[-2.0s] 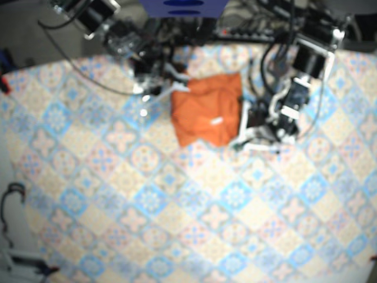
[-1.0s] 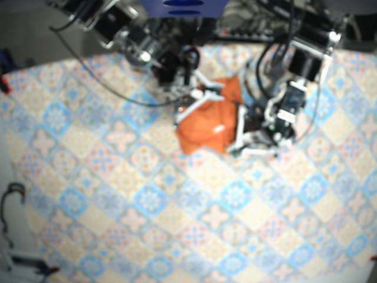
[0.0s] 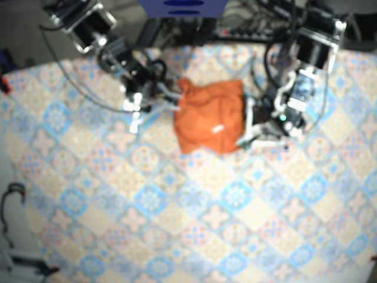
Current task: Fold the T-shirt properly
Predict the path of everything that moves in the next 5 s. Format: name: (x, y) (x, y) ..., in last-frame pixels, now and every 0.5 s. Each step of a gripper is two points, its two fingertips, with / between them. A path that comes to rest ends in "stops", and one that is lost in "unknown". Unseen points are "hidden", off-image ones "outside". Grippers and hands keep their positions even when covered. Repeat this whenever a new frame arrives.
orange T-shirt: (209, 117) (209, 117) (207, 119) (208, 121) (210, 122) (213, 122) (213, 122) (213, 123) (211, 125) stops
robot's left gripper: (253, 120)/(252, 120) (255, 107)/(254, 106) (242, 112)/(242, 111) (235, 130)/(234, 130) (229, 138)/(229, 138) (224, 147)/(223, 147) (212, 152)/(212, 152) (219, 152)/(219, 152) (260, 164)/(253, 159) (264, 154)/(256, 148) (264, 150)/(256, 143)
robot's right gripper: (136, 100)/(136, 100) (139, 104)/(139, 104) (154, 103)/(154, 104) (176, 94)/(176, 94) (197, 89)/(197, 90) (216, 91)/(216, 91) (233, 90)/(233, 90) (233, 90)/(233, 90) (201, 90)/(201, 90) (185, 86)/(185, 86) (130, 91)/(130, 91)

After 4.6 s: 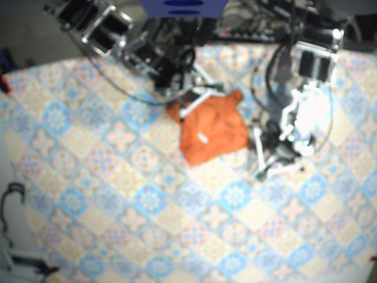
robot's left gripper: (265, 152)/(257, 145) (264, 149)/(256, 143) (268, 132)/(260, 125) (263, 126)/(255, 119) (253, 121)/(246, 115) (250, 131)/(242, 125) (246, 137)/(238, 131) (249, 140)/(241, 134) (282, 144)/(273, 137) (285, 172)/(283, 170) (230, 151)/(230, 151)
robot's right gripper: (182, 86)/(182, 86) (126, 95)/(126, 96) (134, 116)/(134, 116) (151, 115)/(150, 117) (162, 110)/(160, 114) (170, 106)/(169, 110) (176, 100)/(174, 104) (170, 116)/(167, 119) (133, 117)/(130, 120) (124, 90)/(124, 91) (128, 85)/(128, 85)

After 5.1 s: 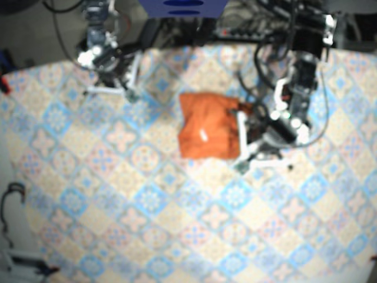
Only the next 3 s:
robot's left gripper: (242, 145)/(242, 145) (320, 97)/(320, 96) (326, 16)/(326, 16) outside (266, 31)/(266, 31) (247, 38)/(247, 38) (237, 39)/(237, 39)
robot's right gripper: (126, 81)/(126, 81) (93, 38)/(93, 38) outside outside outside outside outside

